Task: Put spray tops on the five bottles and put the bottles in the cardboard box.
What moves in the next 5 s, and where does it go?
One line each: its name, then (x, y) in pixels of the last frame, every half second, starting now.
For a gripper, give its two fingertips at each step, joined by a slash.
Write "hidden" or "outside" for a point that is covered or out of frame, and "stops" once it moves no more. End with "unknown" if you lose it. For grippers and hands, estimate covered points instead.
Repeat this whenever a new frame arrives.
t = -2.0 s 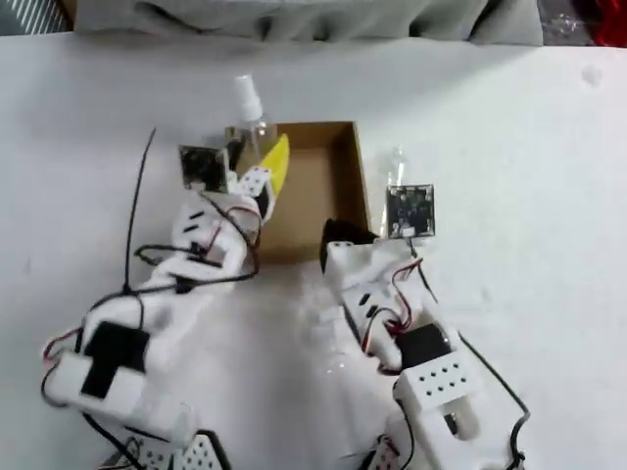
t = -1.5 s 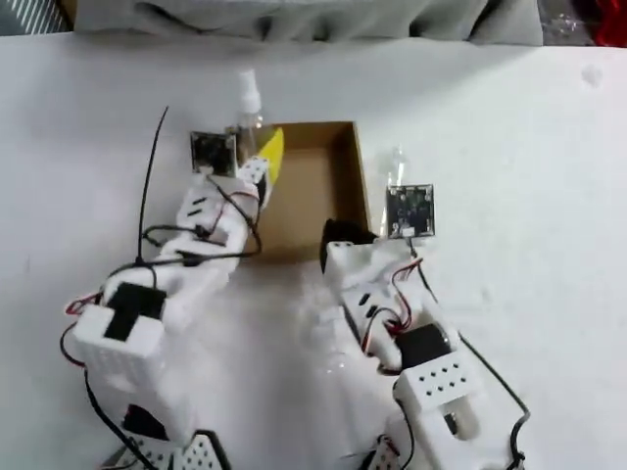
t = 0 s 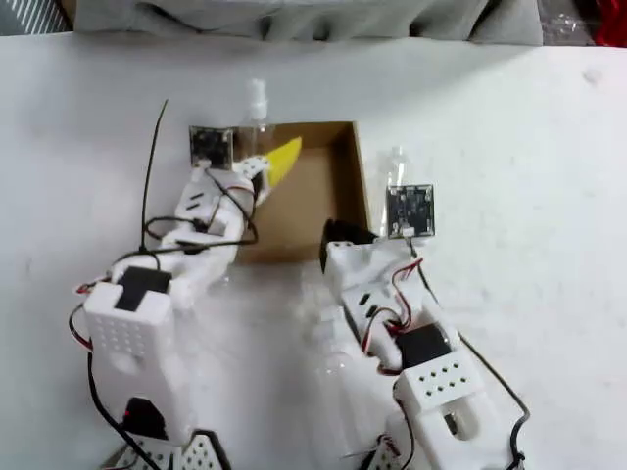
left gripper: (230, 129)/(301, 137) (225, 132)/(293, 138) (195, 163)/(270, 168) (159, 202)/(243, 205) (144, 226)/(213, 228) (143, 241)/(182, 242) (141, 257)/(151, 256) (141, 257)/(151, 256) (141, 257)/(151, 256) (130, 256)/(140, 254) (112, 255)/(121, 252)
right gripper: (324, 225)/(330, 219) (324, 225)/(330, 219) (324, 225)/(330, 219) (324, 225)/(330, 219) (332, 245)/(338, 239) (345, 278)/(352, 272) (359, 311)/(365, 305) (337, 325)/(347, 312) (314, 339)/(329, 320) (306, 348)/(323, 325) (306, 354)/(326, 328)

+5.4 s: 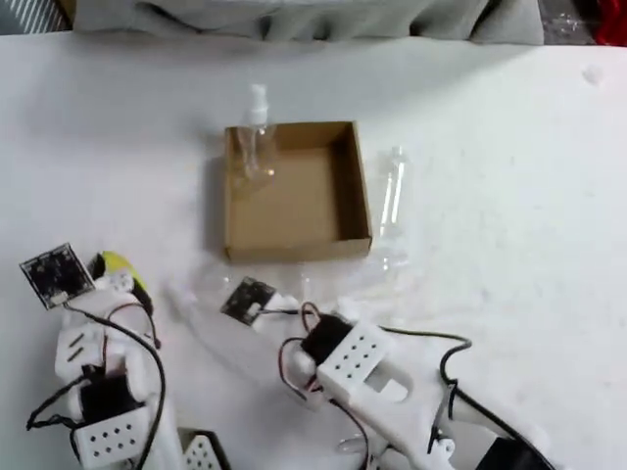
large clear bottle: (340, 419) (315, 441) (297, 436) (299, 436) (299, 436) (299, 436) (299, 434) (301, 427) (304, 418) (304, 412) (302, 407)
left gripper: (98, 254)/(107, 251) (98, 254)/(107, 251) (93, 256)/(102, 253) (106, 264)/(114, 261) (165, 274)/(176, 273) (246, 360)/(250, 370) (290, 401)/(296, 448) (311, 387)/(322, 458) (312, 374)/(332, 448) (310, 377)/(327, 434) (306, 378)/(319, 424)
right gripper: (307, 359)/(328, 331) (306, 372)/(327, 344) (286, 345)/(306, 323) (361, 266)/(380, 255) (514, 274)/(535, 281) (578, 237)/(595, 249) (600, 218)/(618, 231) (602, 214)/(619, 228) (602, 213)/(619, 227) (602, 213)/(619, 227) (607, 211)/(623, 224)

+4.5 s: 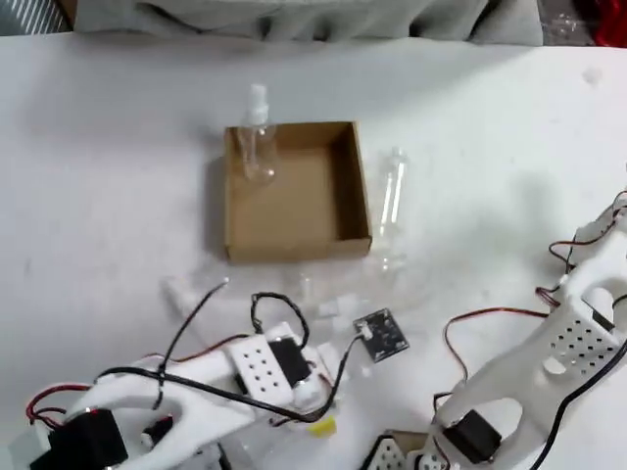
large clear bottle: (304, 412) (302, 407) (270, 361) (259, 356) (265, 375) (266, 372) (259, 363) (228, 336) (177, 315) (94, 304) (12, 292)
left gripper: (310, 377)/(327, 434) (306, 378)/(319, 424) (274, 334)/(303, 370) (256, 320)/(291, 366) (255, 325)/(292, 396) (260, 335)/(307, 398) (255, 341)/(287, 378) (226, 303)/(266, 329) (174, 283)/(215, 295) (87, 287)/(119, 285) (0, 292)/(24, 274)
right gripper: (602, 213)/(619, 227) (607, 211)/(623, 224) (613, 219)/(625, 232) (613, 219)/(625, 233) (613, 219)/(625, 233) (613, 219)/(625, 233) (613, 219)/(625, 233) (600, 203)/(618, 216) (525, 206)/(545, 212) (356, 236)/(375, 228) (186, 266)/(206, 245)

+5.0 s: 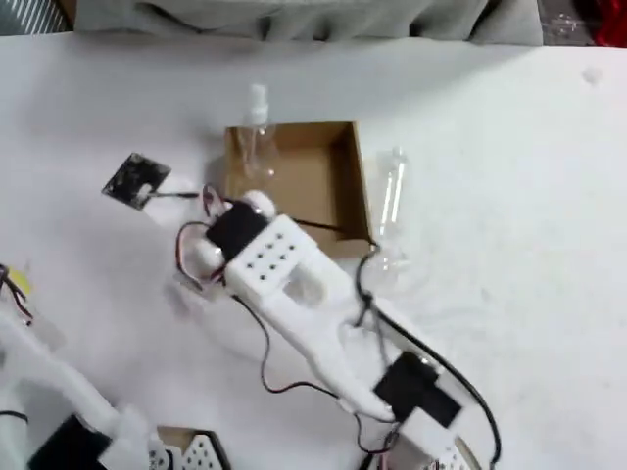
large clear bottle: (12, 292) hidden hidden (8, 266) (14, 266) (56, 253) (129, 265) (140, 249) (135, 225) (154, 219) (191, 226)
white spray top: (194, 315) (194, 315) (194, 315) hidden hidden hidden (366, 201) (392, 187) (423, 169) (415, 131) (379, 80)
left gripper: (0, 292)/(24, 274) (0, 296)/(0, 272) outside (0, 260)/(15, 237) (0, 256)/(24, 232) (33, 235)/(81, 219) (108, 240)/(165, 234) (117, 222)/(175, 216) (108, 196)/(167, 188) (127, 189)/(190, 183) (165, 195)/(233, 191)
right gripper: (186, 266)/(206, 245) (172, 286)/(194, 262) (175, 301)/(196, 278) (170, 315)/(190, 293) (174, 310)/(187, 295) (176, 287)/(189, 273) (316, 217)/(338, 206) (373, 185)/(403, 176) (401, 165)/(437, 157) (385, 121)/(430, 114) (338, 61)/(396, 54)

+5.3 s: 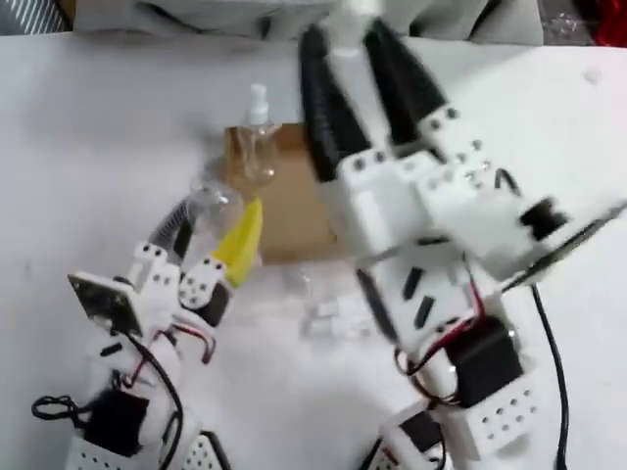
white spray top: (358, 49) (262, 80) (222, 101) (221, 127) (221, 164) (223, 179) (227, 178) (229, 179) (229, 181) (228, 182) (223, 178)
left gripper: (188, 199)/(260, 197) (198, 201)/(265, 205) (202, 202)/(267, 208) (203, 202)/(267, 208) (200, 201)/(266, 206) stops
right gripper: (311, 24)/(375, 18) (226, 58)/(277, 39) (191, 81)/(235, 59) (193, 111)/(231, 90) (196, 152)/(230, 132) (198, 167)/(233, 143) (199, 164)/(239, 132) (218, 147)/(250, 121) (251, 118)/(264, 112) (237, 127)/(250, 123) (236, 144)/(248, 139)

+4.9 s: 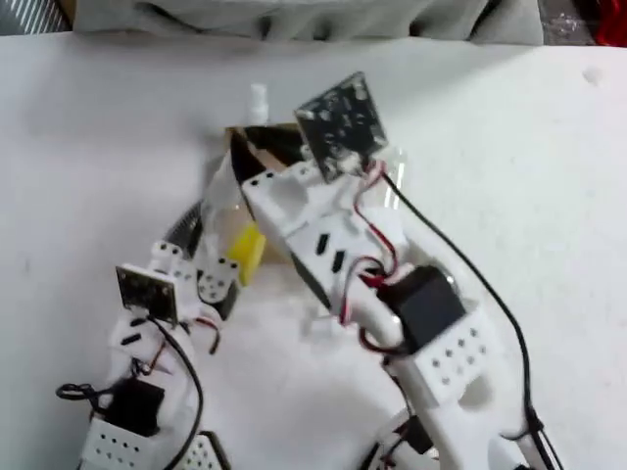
large clear bottle: (220, 233) (216, 221) (212, 210) (210, 207) (205, 215) (205, 226) (213, 229) (226, 213) (235, 194) (240, 185) (245, 178)
white spray top: (227, 182) (206, 161) (185, 139) (177, 131) (168, 141) (160, 161) (164, 171) (186, 152) (210, 129) (232, 122) (242, 118)
left gripper: (203, 201)/(267, 206) (188, 191)/(253, 186) (173, 180)/(239, 167) (178, 177)/(236, 164) (178, 186)/(228, 173) (174, 199)/(227, 185) (179, 201)/(235, 189) (193, 185)/(248, 176) (207, 165)/(262, 156) (217, 151)/(272, 146) (224, 144)/(276, 141)
right gripper: (233, 132)/(245, 127) (247, 190)/(258, 186) (262, 249)/(272, 245) (236, 273)/(245, 268) (216, 284)/(225, 277) (213, 285)/(224, 274) (238, 269)/(249, 258) (306, 229)/(316, 224) (356, 201)/(366, 195) stops

